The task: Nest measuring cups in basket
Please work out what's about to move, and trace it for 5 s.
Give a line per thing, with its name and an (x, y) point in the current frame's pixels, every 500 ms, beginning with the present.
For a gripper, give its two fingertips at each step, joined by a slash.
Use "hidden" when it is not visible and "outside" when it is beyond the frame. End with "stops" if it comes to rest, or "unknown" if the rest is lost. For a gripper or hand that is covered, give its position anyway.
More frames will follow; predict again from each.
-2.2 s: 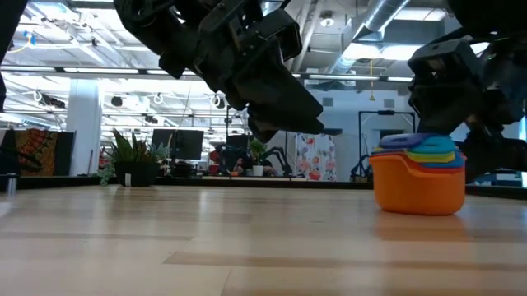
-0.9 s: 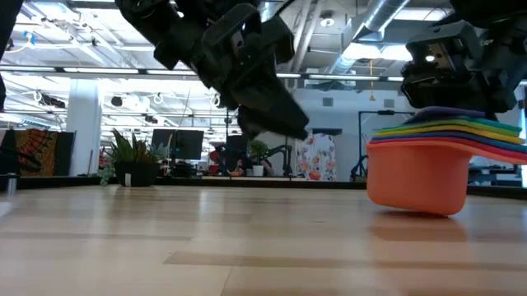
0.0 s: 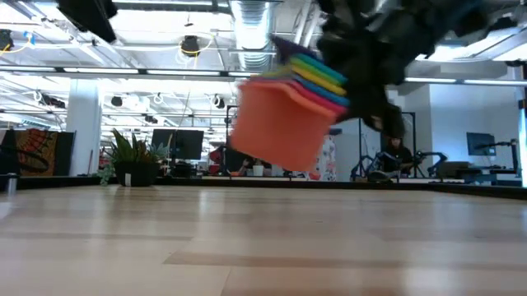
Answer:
stack of colorful measuring cups: (287, 106) (99, 59) hidden hidden hidden hidden hidden hidden hidden hidden hidden
robot's left gripper: (122, 39)/(115, 30) (29, 25)/(26, 23) outside outside outside outside outside outside outside outside outside
robot's right gripper: (298, 116)/(306, 131) (147, 65)/(161, 86) outside/(19, 63) outside outside outside outside outside outside outside outside

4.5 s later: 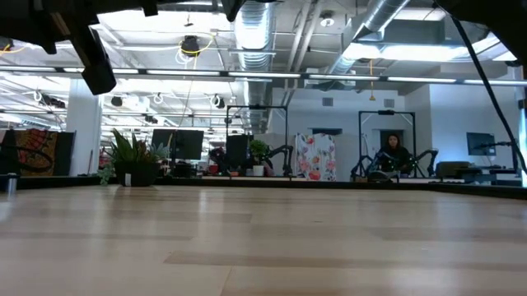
stack of colorful measuring cups: hidden hidden hidden hidden hidden (7, 54) (9, 69) (15, 95) (20, 104) (13, 125) (13, 125)
white plastic basket: hidden hidden hidden (6, 145) (11, 155) (15, 159) (18, 160) (25, 162) (32, 163) (37, 165) (38, 165)
robot's right gripper: outside outside outside outside outside outside outside/(6, 62) outside/(19, 85) (13, 88)/(38, 106) (10, 85)/(58, 121) (68, 41)/(106, 79)

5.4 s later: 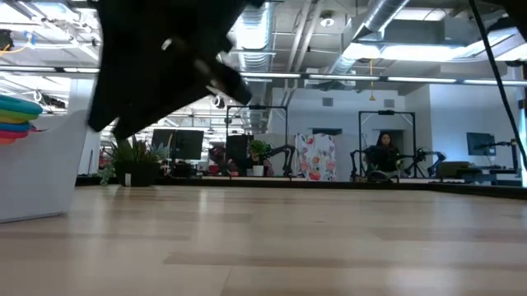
stack of colorful measuring cups: (13, 125) (19, 127) (18, 128) (18, 128) (18, 127) (16, 123) (14, 120) (16, 119) (20, 114) (32, 106) (56, 156)
white plastic basket: (38, 165) (43, 167) (49, 169) (49, 169) (50, 169) (51, 169) (53, 169) (54, 169) (52, 162) (43, 140) (33, 156)
robot's right gripper: (102, 138)/(127, 147) (61, 132)/(88, 143) (6, 98)/(40, 115) (45, 125)/(74, 138) (100, 110)/(123, 122) (26, 145)/(60, 159) outside/(32, 145) (68, 87)/(95, 106) (165, 137)/(184, 144) (221, 95)/(234, 100) outside

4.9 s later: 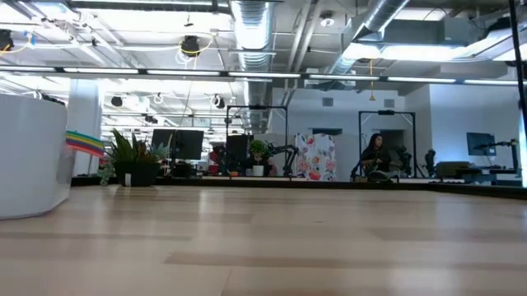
robot's left gripper: outside (43, 27)/(22, 17) (100, 36)/(93, 28) (103, 26)/(101, 22) (134, 36)/(133, 35) (158, 53)/(158, 53) (149, 50)/(149, 50) (138, 67)/(138, 66) (131, 76)/(131, 76) (124, 75)/(124, 75) (124, 75)/(124, 75)
robot's right gripper: (219, 2)/(227, 11) (246, 13)/(248, 15) (272, 16)/(272, 18) (334, 25)/(334, 27) (340, 25)/(339, 27) (381, 29)/(381, 30) (401, 48)/(400, 49) (415, 50)/(414, 52) (414, 71)/(412, 73) (412, 87)/(410, 90) (411, 92)/(410, 94)

